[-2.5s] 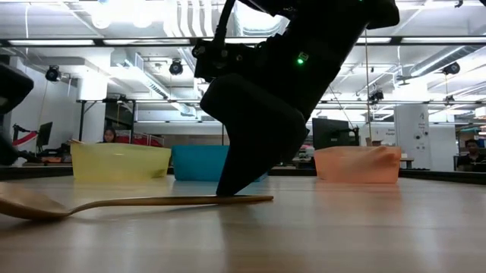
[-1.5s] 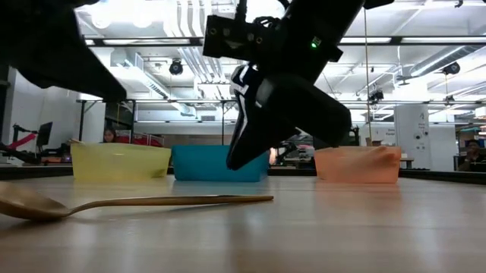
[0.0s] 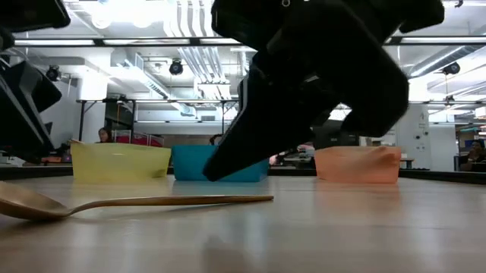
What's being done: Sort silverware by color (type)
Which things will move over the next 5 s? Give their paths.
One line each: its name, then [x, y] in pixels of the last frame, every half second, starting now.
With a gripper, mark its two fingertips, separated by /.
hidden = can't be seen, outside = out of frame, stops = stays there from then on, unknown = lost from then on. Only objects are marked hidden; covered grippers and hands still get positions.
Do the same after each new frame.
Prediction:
gold metal spoon: [125, 202] [125, 202] [126, 200] [131, 197] [154, 194] [168, 192] [192, 192] [215, 192] [215, 193] [207, 194] [200, 195]
robot's left gripper: [49, 146]/[42, 144] outside outside outside [41, 177]/[34, 179] [68, 183]/[65, 185] [116, 173]/[116, 175] [138, 150]/[139, 151] [113, 127]/[113, 127] [126, 163]/[127, 164] [145, 160]/[147, 162]
robot's right gripper: [209, 173]/[209, 172] [158, 152]/[158, 152] [143, 188]/[145, 187] [154, 166]/[155, 165] [186, 172]/[187, 172] [208, 177]/[209, 175] [232, 187]/[233, 186] [223, 180]/[224, 180] [251, 171]/[251, 170] [251, 197]/[252, 196] [189, 158]/[191, 158]

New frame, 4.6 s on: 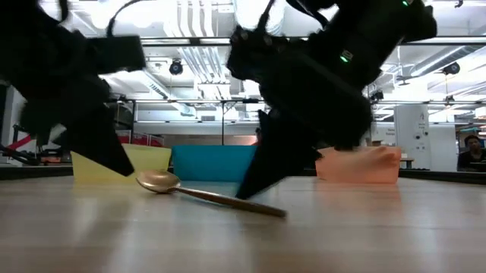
gold metal spoon: [205, 195] [198, 195] [194, 196] [194, 196] [143, 196] [115, 197] [111, 197] [111, 197] [111, 197] [110, 197] [91, 190]
robot's left gripper: [131, 168]/[132, 169] [141, 158]/[142, 159] [150, 134]/[156, 131] [133, 134]/[137, 132] [113, 100]/[115, 98] [104, 102]/[107, 99] [99, 115]/[110, 110] [108, 120]/[133, 109] [96, 185]/[127, 181] [99, 194]/[125, 193] [100, 193]/[103, 193]
robot's right gripper: [241, 197]/[242, 196] [201, 155]/[202, 155] [254, 160]/[255, 159] [229, 177]/[230, 177] [168, 195]/[171, 195] [118, 173]/[122, 172] [255, 138]/[255, 136] [304, 78]/[303, 77] [301, 42]/[302, 42] [294, 17]/[294, 17] [289, 10]/[290, 10]

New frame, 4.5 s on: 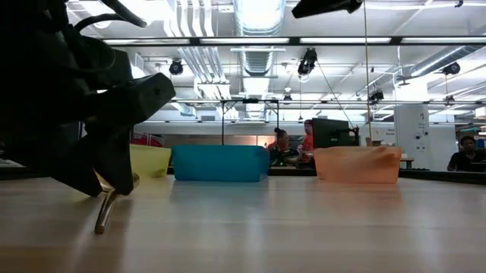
gold metal spoon: [110, 197] [91, 190] [80, 169] [86, 76] [96, 52] [111, 71] [122, 95] [117, 113] [108, 127] [108, 135] [115, 138]
robot's left gripper: [99, 194]/[125, 193] [100, 193]/[103, 193] [118, 167]/[118, 167] [132, 81]/[132, 81] [125, 57]/[125, 57] [131, 80]/[131, 80] [135, 104]/[135, 104] [138, 124]/[138, 124] [119, 146]/[119, 146] [128, 152]/[128, 152] [136, 152]/[137, 152]
robot's right gripper: [294, 17]/[294, 17] [289, 10]/[290, 10] [288, 17]/[289, 17] [287, 15]/[288, 15] [287, 15]/[287, 15] [286, 14]/[286, 15] [288, 22]/[288, 22] [296, 36]/[296, 36] stops

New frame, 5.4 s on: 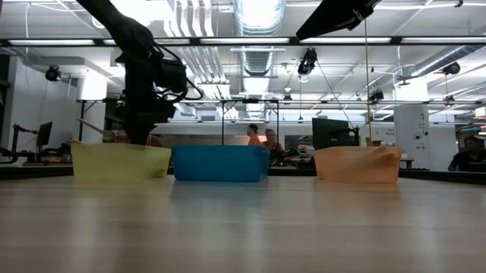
gold metal spoon: [117, 140] [114, 152] [112, 156] stops
robot's left gripper: [138, 154]/[139, 154] [141, 154]/[142, 155] [157, 117]/[159, 116] [137, 61]/[134, 56] [124, 59]/[122, 57] [135, 76]/[134, 74] [122, 57]/[119, 55] [97, 57]/[93, 54] [124, 78]/[122, 77] [126, 89]/[124, 88] [126, 94]/[125, 92]
robot's right gripper: [298, 38]/[298, 39] [298, 39]/[298, 40] [291, 31]/[291, 32] [270, 51]/[271, 51] [274, 69]/[275, 70] [279, 57]/[279, 57] [313, 55]/[313, 56] [346, 66]/[345, 67] [350, 85]/[350, 86] [352, 95]/[351, 96] [352, 95]/[351, 96]

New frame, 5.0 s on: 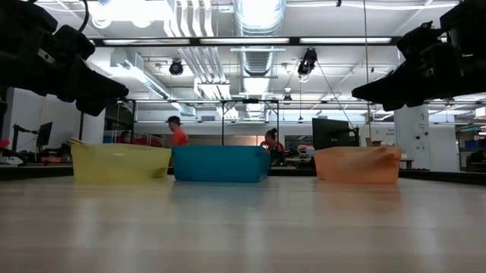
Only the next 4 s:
robot's right gripper: [352, 95]/[351, 96] [352, 95]/[351, 96] [351, 96]/[350, 96] [367, 60]/[366, 58] [385, 30]/[384, 31] [383, 78]/[382, 78] stops

